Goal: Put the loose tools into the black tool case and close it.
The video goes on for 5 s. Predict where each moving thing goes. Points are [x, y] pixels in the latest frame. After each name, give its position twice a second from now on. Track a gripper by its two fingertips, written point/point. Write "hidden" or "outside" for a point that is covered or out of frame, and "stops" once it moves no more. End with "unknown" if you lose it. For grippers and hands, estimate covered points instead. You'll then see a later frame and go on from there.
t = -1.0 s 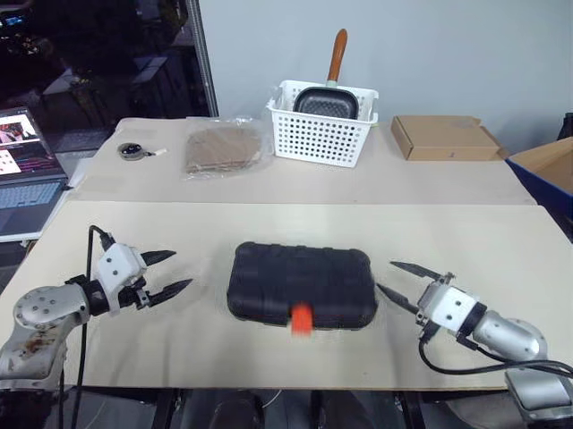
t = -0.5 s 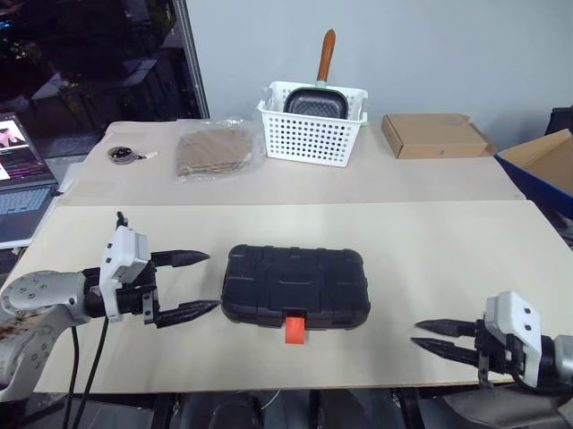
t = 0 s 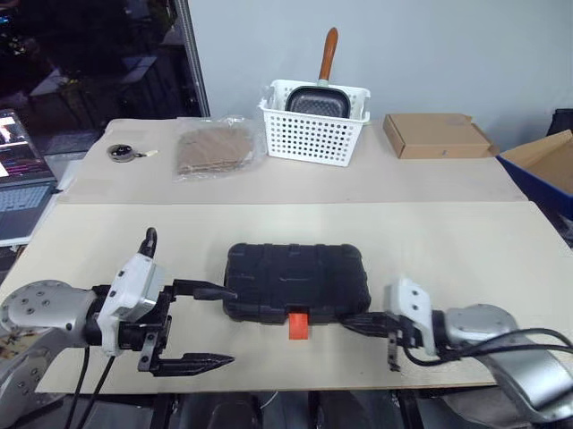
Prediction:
black tool case with orange latch: [296, 283] [279, 244] [275, 237] [275, 238] [275, 238] [275, 238] [271, 238] [268, 239] [267, 238] stops
left gripper: [237, 295]/[235, 359] [241, 264]/[250, 312] [255, 257]/[268, 294] [254, 260]/[270, 296] [252, 261]/[267, 298] [252, 262]/[266, 299] [251, 262]/[265, 299] [252, 263]/[266, 301] [253, 263]/[267, 301] [253, 261]/[266, 298] [252, 260]/[266, 296]
right gripper: [341, 319]/[341, 324] [317, 249]/[319, 254] [334, 241]/[319, 262] [326, 246]/[306, 267] [320, 250]/[301, 268] [317, 252]/[302, 266] [311, 250]/[298, 262] [305, 253]/[291, 270] [302, 256]/[289, 273] [297, 257]/[290, 267] [293, 257]/[289, 262]

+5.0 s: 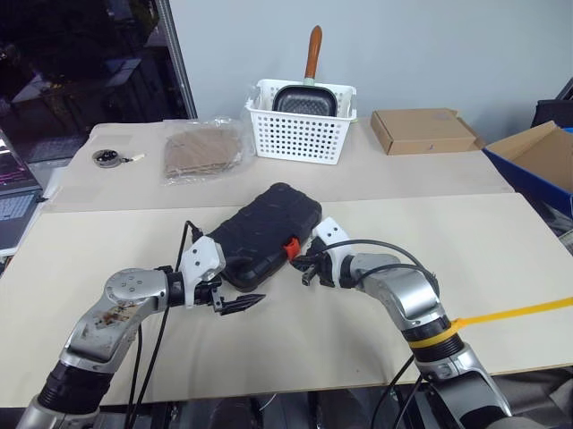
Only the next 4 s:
left gripper: [252, 260]/[266, 296] [252, 260]/[266, 295] [252, 258]/[266, 293] [253, 258]/[266, 293] [253, 258]/[267, 293] [253, 258]/[267, 294] [253, 259]/[267, 294] [249, 255]/[265, 290] [238, 253]/[256, 290]
right gripper: [293, 257]/[289, 262] [290, 255]/[287, 259] [286, 253]/[283, 256] [287, 245]/[284, 249] [288, 238]/[286, 241] [288, 234]/[286, 236] [288, 235]/[286, 237] [306, 233]/[304, 237] [340, 240]/[331, 249]

